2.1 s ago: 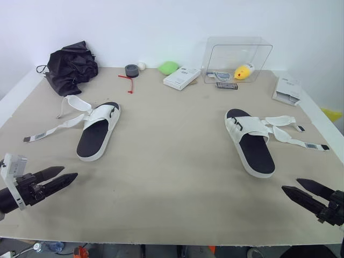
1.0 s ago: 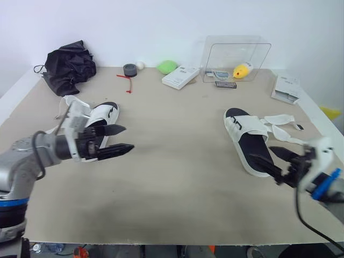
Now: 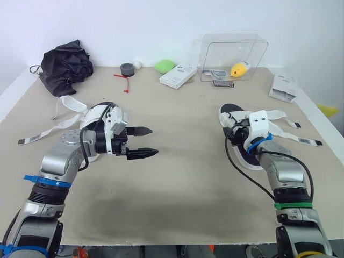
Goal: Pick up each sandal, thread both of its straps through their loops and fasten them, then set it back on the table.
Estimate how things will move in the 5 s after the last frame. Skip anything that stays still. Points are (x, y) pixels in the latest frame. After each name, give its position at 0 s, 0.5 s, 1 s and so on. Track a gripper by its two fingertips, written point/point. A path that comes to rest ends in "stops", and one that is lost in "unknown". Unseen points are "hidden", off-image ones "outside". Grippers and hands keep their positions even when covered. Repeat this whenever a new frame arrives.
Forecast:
white and black sandal: (245, 135) (225, 143) (205, 152) (193, 158) (190, 162) (189, 163) (188, 160) stops
left gripper: (153, 131)/(159, 151) (151, 135)/(155, 157) (150, 140)/(152, 163) (151, 146)/(151, 166) (155, 155)/(155, 165) (159, 162)/(159, 165) (161, 161)/(161, 164) (162, 157)/(162, 160) (161, 161)/(161, 164) (160, 163)/(160, 166) (161, 158)/(161, 160)
right gripper: (239, 125)/(224, 129) (223, 136)/(211, 146) (207, 147)/(197, 163) (197, 156)/(188, 175) (194, 160)/(185, 179) (192, 161)/(182, 180) (191, 159)/(180, 176) stops

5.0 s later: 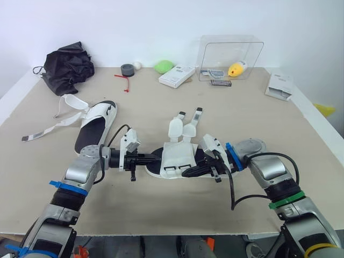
left gripper: (161, 158)/(161, 160) (162, 159)/(162, 161) (161, 161)/(161, 163) (160, 161)/(160, 163) (163, 160)/(163, 162) (163, 162)/(163, 164) (162, 161)/(162, 163) (162, 162)/(162, 164) (161, 163)/(161, 165) stops
right gripper: (192, 157)/(182, 175) (193, 157)/(182, 175) (195, 156)/(186, 182) (215, 139)/(217, 159) (210, 130)/(205, 126) (200, 131)/(195, 127) (194, 127)/(188, 122) (188, 121)/(182, 115) (186, 117)/(181, 113) (186, 115)/(183, 113) (186, 111)/(185, 109)

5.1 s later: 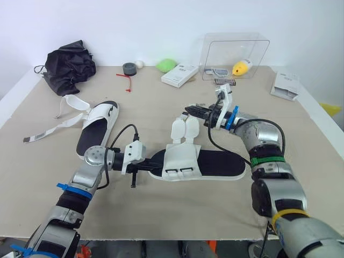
right gripper: (187, 110)/(185, 108) (177, 138)/(176, 142) (183, 140)/(186, 150) (186, 139)/(192, 156) (221, 121)/(220, 155) (200, 187)/(200, 211) (199, 184)/(188, 194) (191, 186)/(182, 193) (187, 186)/(183, 187) (193, 161)/(190, 160) (190, 148)/(187, 147)

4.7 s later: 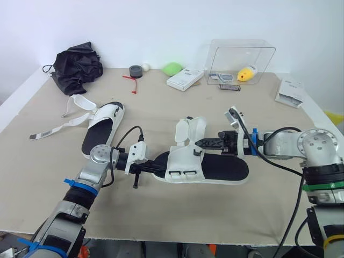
right gripper: (197, 145)/(195, 143) (185, 151)/(183, 150) (188, 159)/(185, 159) (188, 164)/(185, 164) (187, 169)/(184, 170) (187, 176)/(184, 178) (203, 172)/(197, 179) (201, 186)/(195, 200) (197, 186)/(190, 198) (189, 187)/(186, 192) (187, 197)/(185, 201)

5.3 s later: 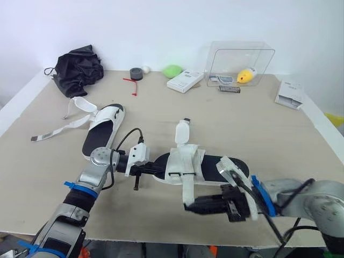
right gripper: (187, 205)/(185, 208) (176, 158)/(174, 158) (181, 149)/(178, 148) (186, 140)/(183, 139) (191, 138)/(189, 136) (196, 137)/(195, 134) (212, 110)/(207, 105) (191, 123)/(186, 119) (182, 126)/(177, 123) (179, 123)/(175, 120) (177, 119)/(174, 117)

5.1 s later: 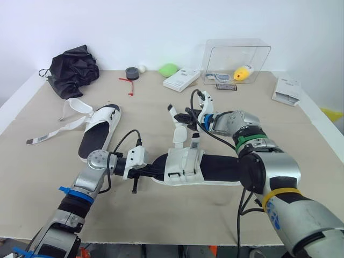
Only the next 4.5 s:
right gripper: (176, 119)/(174, 117) (175, 111)/(173, 108) (164, 139)/(163, 142) (171, 141)/(170, 153) (183, 134)/(183, 156) (192, 134)/(192, 162) (186, 161)/(184, 179) (181, 189)/(176, 196) (179, 197)/(176, 198) (177, 170)/(174, 169)

